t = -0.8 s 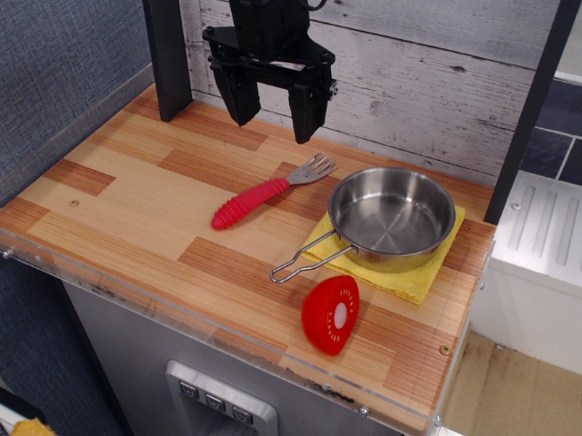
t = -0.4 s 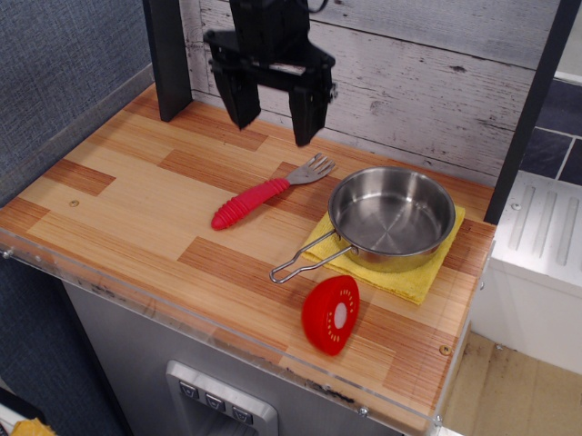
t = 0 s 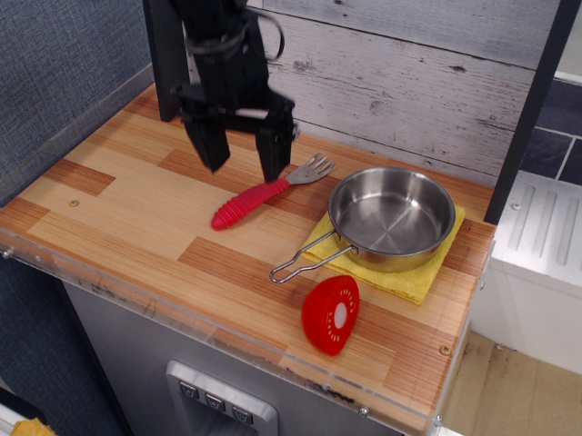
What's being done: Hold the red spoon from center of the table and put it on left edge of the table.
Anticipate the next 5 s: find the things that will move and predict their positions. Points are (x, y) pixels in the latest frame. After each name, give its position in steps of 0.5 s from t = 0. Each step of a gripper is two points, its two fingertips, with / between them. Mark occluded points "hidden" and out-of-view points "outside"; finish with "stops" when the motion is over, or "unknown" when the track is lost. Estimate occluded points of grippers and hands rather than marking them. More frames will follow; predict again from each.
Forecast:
fork with red handle: (267, 191) (267, 191) (267, 191) (267, 189) (265, 183) (173, 107) (76, 116) (80, 146) (84, 175) (82, 186) (80, 188)
black robot gripper: (215, 171)/(272, 181) (223, 191)/(270, 210) (237, 198)/(276, 224) (245, 197)/(267, 213) (246, 187)/(268, 201) (149, 111)/(176, 124) (50, 119)/(75, 134) (55, 151)/(79, 164) (60, 183)/(84, 195) (57, 191)/(84, 203) (53, 191)/(96, 207)

